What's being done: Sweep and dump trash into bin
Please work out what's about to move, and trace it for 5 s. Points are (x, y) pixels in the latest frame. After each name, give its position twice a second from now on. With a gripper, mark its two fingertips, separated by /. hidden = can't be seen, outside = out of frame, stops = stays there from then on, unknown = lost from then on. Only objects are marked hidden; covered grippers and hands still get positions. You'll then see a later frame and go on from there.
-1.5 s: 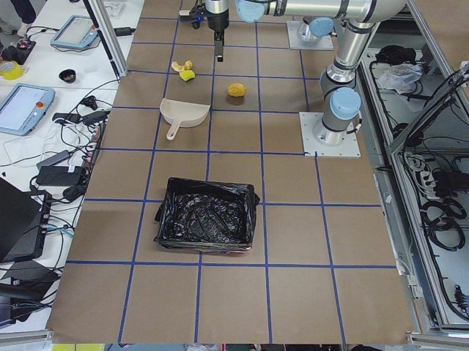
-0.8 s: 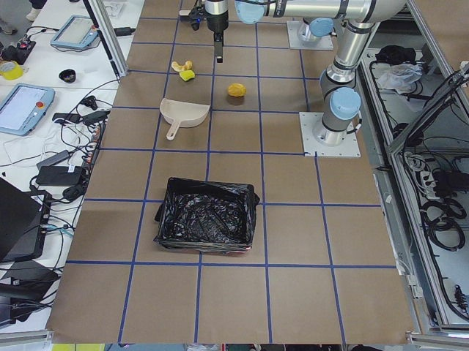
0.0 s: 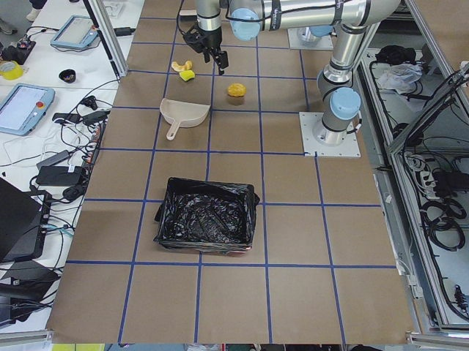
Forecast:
robot's left gripper: (221, 75)/(208, 63) (218, 82)/(199, 75) (206, 94)/(186, 91) (183, 102)/(163, 100) (174, 114)/(154, 113) (180, 122)/(161, 123) (181, 126)/(163, 127) (182, 127)/(166, 129) (185, 131)/(172, 131) (180, 130)/(174, 130) (175, 126)/(168, 127)
robot's right gripper: outside outside outside outside outside (213, 4)/outside (212, 8)/outside (213, 11)/(212, 2) (217, 14)/(216, 5) stops

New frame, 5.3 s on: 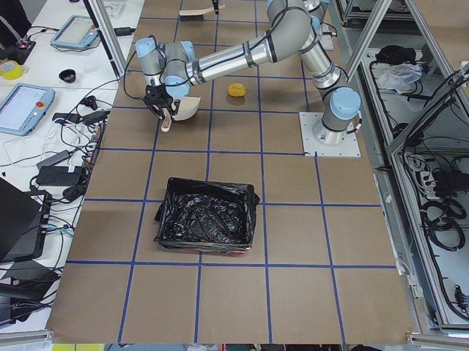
beige dustpan: (177, 109) (177, 103) (178, 97) (180, 93) (181, 91) stops
beige hand brush: (199, 13) (199, 13) (199, 13) (197, 13) (195, 16) (196, 24) (196, 33) (196, 40) (195, 48) (194, 55) (194, 62)
robot's left gripper: (174, 123)/(167, 123) (177, 117)/(170, 118) (176, 108)/(170, 109) (178, 104)/(172, 105) (179, 101)/(173, 102) stops
robot's right gripper: (217, 15)/(216, 8) (216, 14)/(216, 10) (216, 13)/(216, 10) (214, 12)/(214, 9) (212, 16)/(212, 14) (212, 25)/(212, 22) (213, 35)/(213, 32) (213, 44)/(213, 41) (211, 49)/(211, 46) (211, 58)/(211, 55) (213, 64)/(214, 61)

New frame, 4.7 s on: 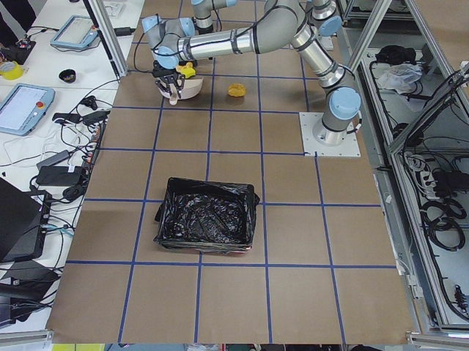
beige dustpan: (181, 89) (181, 89) (181, 88) (181, 87) (181, 85) (181, 83) (181, 80) (182, 79) (200, 87) (218, 95) (225, 104)
beige hand brush: (193, 59) (195, 65) (196, 71) (198, 70) (198, 61) (200, 52) (212, 47) (223, 42) (232, 50) (240, 57) (243, 63)
curved croissant piece: (182, 68) (181, 74) (179, 80) hidden hidden hidden hidden hidden hidden (214, 94) (219, 101)
yellow sponge piece: (188, 72) (188, 77) (188, 81) (187, 83) (186, 82) (185, 81) (184, 78) (184, 77) (201, 85) (219, 93) (227, 101)
robot's left gripper: (180, 99)/(174, 100) (181, 98)/(174, 100) (181, 98)/(174, 99) (180, 95)/(174, 96) (177, 90)/(170, 90) (176, 95)/(169, 94) (172, 93)/(165, 92) (175, 92)/(168, 92) (189, 96)/(182, 97) (210, 108)/(203, 108) (224, 123)/(217, 123)
robot's right gripper: (212, 60)/(212, 57) (215, 67)/(216, 64) (214, 76)/(215, 73) (214, 79)/(215, 76) (214, 72)/(216, 69) (217, 57)/(218, 54) (231, 46)/(231, 43) (242, 45)/(243, 42) (252, 50)/(253, 47) (257, 61)/(258, 58) (260, 65)/(261, 62)

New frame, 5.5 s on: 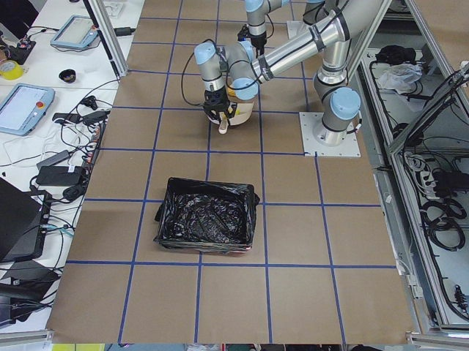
beige dustpan: (231, 113) (231, 110) (232, 107) (233, 105) (232, 102) (231, 97) (229, 93) (226, 92) (224, 90) (218, 93) (213, 100)
beige hand brush: (245, 69) (247, 74) (247, 79) (247, 84) (247, 86) (247, 83) (247, 75) (244, 62) (242, 48) (228, 34) (218, 18)
yellow sponge piece: (233, 110) (234, 106) (234, 104) (235, 102) (234, 99) (233, 95) (232, 93) hidden hidden hidden hidden
robot's left gripper: (230, 125)/(223, 126) (232, 121)/(225, 122) (236, 119)/(229, 120) (236, 116)/(230, 118) (236, 115)/(229, 116) (231, 108)/(224, 109) (227, 104)/(221, 104) (224, 103)/(218, 103) (220, 102)/(213, 101) (215, 105)/(208, 104) (208, 112)/(201, 112)
robot's right gripper: (262, 68)/(263, 65) (264, 71)/(264, 67) (265, 80)/(266, 76) (263, 85)/(264, 82) (262, 93)/(263, 90) (262, 92)/(263, 89) (264, 78)/(264, 75) (265, 67)/(265, 64) (259, 51)/(259, 48) (248, 39)/(248, 36) (237, 20)/(237, 17)

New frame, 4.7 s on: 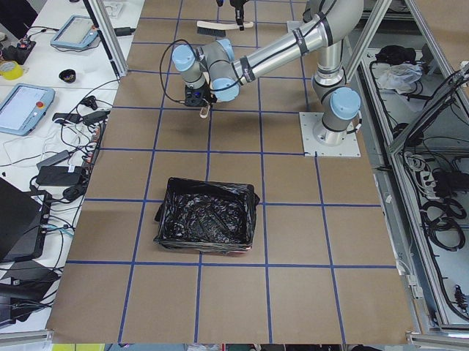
beige dustpan: (215, 94) (211, 104) (205, 118) (200, 134) (199, 154) (202, 175) (206, 197) (209, 219) (210, 229) stops
beige hand brush: (222, 28) (215, 11) (210, 6) (205, 8) (203, 10) (201, 12) stops
curved croissant piece: hidden (205, 105) (202, 114) (196, 130) (195, 149) (197, 170) (201, 192) (204, 213) (204, 222) (202, 221) (199, 219)
yellow sponge piece: hidden (210, 107) (208, 117) (204, 133) (204, 153) (206, 174) (211, 196) (215, 217) (215, 227) (212, 225) (208, 224)
orange potato-like lump: hidden hidden hidden hidden hidden (207, 166) (211, 186) (214, 205) (217, 212) (217, 209) (218, 205)
robot's left gripper: (212, 106)/(205, 106) (207, 117)/(200, 117) (203, 135)/(195, 135) (197, 152)/(189, 152) (196, 171)/(187, 171) (197, 197)/(187, 197) (202, 223)/(192, 223) (205, 245)/(195, 245) (210, 258)/(200, 259) (210, 264)/(200, 265) (200, 254)/(190, 255)
robot's right gripper: (242, 31)/(243, 28) (234, 13)/(234, 10) (231, 5)/(231, 2) (224, 11)/(224, 8) (222, 13)/(222, 10) (219, 14)/(219, 11) stops

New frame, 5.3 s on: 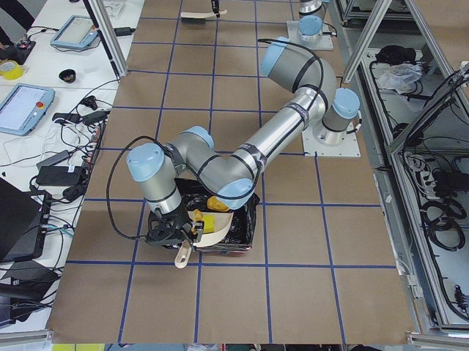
beige dustpan: (206, 230) (204, 230) (201, 230) (203, 226) (205, 222) (205, 216) (198, 207) (179, 196) (180, 174) (180, 152) (181, 137)
curved croissant piece: (197, 219) (191, 220) (185, 221) hidden hidden hidden (185, 225) stops
yellow sponge piece: (207, 223) (205, 221) (204, 219) hidden hidden hidden (206, 235) stops
robot's left gripper: (195, 250)/(185, 251) (195, 255)/(185, 256) (193, 243)/(182, 245) (193, 231)/(182, 234) (196, 226)/(185, 229) (195, 210)/(185, 214) (181, 203)/(171, 206) (161, 193)/(150, 193) (163, 175)/(152, 174) (168, 152)/(158, 152) (168, 137)/(158, 137)
robot's right gripper: (219, 18)/(219, 15) (218, 18)/(218, 15) (218, 19)/(218, 12) (217, 17)/(218, 7) (216, 8)/outside outside outside outside outside stops

